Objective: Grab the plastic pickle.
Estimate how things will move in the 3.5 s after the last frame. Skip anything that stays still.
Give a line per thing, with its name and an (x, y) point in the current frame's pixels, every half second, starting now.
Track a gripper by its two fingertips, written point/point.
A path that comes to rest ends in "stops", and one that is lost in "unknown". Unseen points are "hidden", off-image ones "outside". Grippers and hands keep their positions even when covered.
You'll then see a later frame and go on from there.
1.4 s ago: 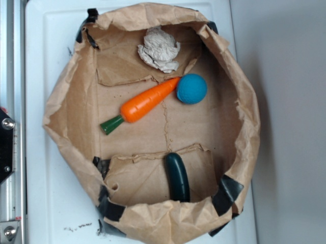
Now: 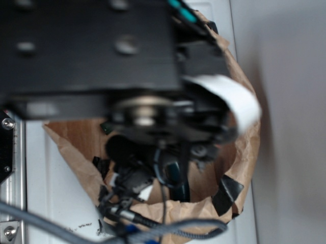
dark green plastic pickle: (178, 179) (178, 179) (178, 179) (178, 179) (178, 179) (178, 179) (179, 177) (181, 173)
black robot gripper: (145, 168)/(191, 154) (144, 154)/(187, 140) (143, 140)/(184, 126) (144, 134)/(182, 120) (153, 157)/(187, 146) (161, 180)/(192, 172) (166, 181)/(192, 173) (170, 175)/(192, 169)

